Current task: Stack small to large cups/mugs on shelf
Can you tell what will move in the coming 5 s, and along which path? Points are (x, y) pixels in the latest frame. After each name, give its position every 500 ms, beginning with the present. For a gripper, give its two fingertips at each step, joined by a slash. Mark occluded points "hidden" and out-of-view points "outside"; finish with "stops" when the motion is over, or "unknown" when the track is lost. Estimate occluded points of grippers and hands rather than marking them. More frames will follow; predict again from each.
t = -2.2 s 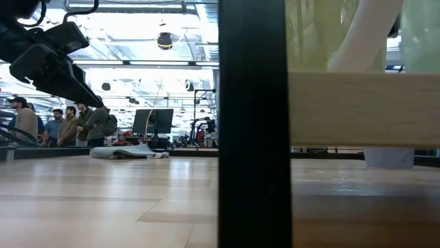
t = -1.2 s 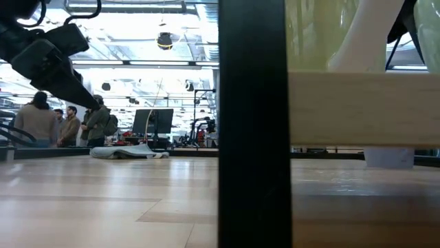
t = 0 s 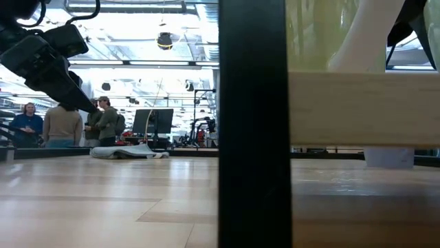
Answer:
translucent green cup: (439, 31) (439, 26) (439, 21) hidden hidden hidden hidden hidden hidden hidden hidden
robot's right gripper: outside outside outside outside outside outside outside/(404, 14) outside/(384, 18) (385, 28)/(374, 37) (393, 69)/(384, 73) (385, 96)/(378, 100)

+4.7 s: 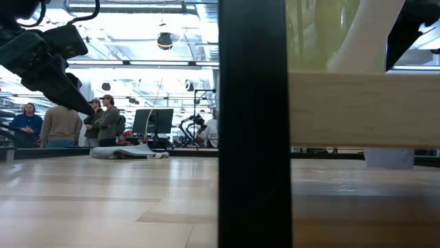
robot's left gripper: (93, 113)/(85, 106) (93, 113)/(85, 106) (91, 115)/(84, 108) (91, 116)/(83, 109) (88, 119)/(80, 113) stops
robot's right gripper: (389, 80)/(380, 84) (379, 103)/(375, 106) (374, 112)/(369, 116) (393, 124)/(380, 128) (377, 131)/(366, 134) (383, 137)/(372, 139) (385, 143)/(374, 144) (383, 143)/(376, 144) (384, 143)/(378, 144) (378, 143)/(375, 143) (378, 143)/(378, 143)

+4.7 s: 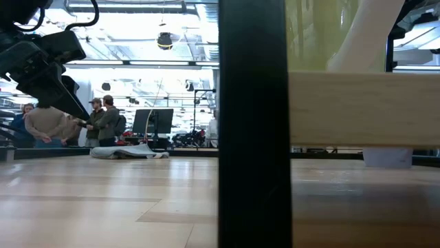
pale lavender cup: (388, 130) (391, 129) (404, 125) hidden hidden (437, 88) hidden hidden hidden hidden hidden
robot's right gripper: (379, 143)/(376, 143) (381, 143)/(380, 143) (396, 131)/(395, 131) (412, 113)/(410, 113) (430, 97)/(429, 98) outside outside outside outside outside outside

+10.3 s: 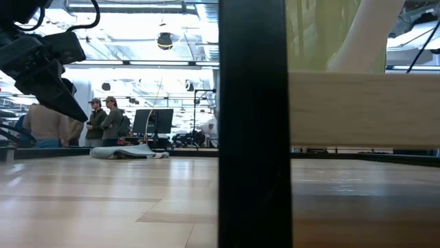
robot's left gripper: (85, 120)/(78, 112) (87, 119)/(78, 113) (88, 118)/(78, 113) (98, 107)/(85, 102) (102, 102)/(86, 99) (110, 89)/(94, 85) (109, 83)/(89, 76) (110, 82)/(90, 75) (126, 69)/(130, 71) (128, 70)/(136, 75) (125, 59)/(136, 63)
robot's right gripper: outside/(393, 12) outside (330, 3)/(332, 8) (320, 29)/(324, 32) (336, 51)/(344, 52) (348, 67)/(357, 69) (348, 85)/(358, 86) (350, 97)/(360, 98) (351, 101)/(362, 102) stops

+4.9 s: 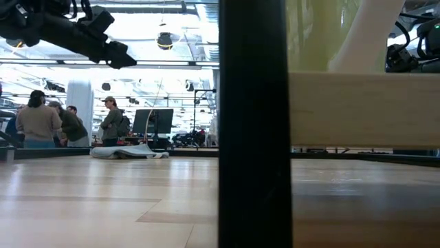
robot's left gripper: (126, 60)/(137, 64) (102, 63)/(115, 67) (106, 63)/(116, 66) (109, 75)/(120, 78) (103, 69)/(114, 71) (98, 74)/(108, 76) (98, 78)/(109, 79) (98, 84)/(110, 85) stops

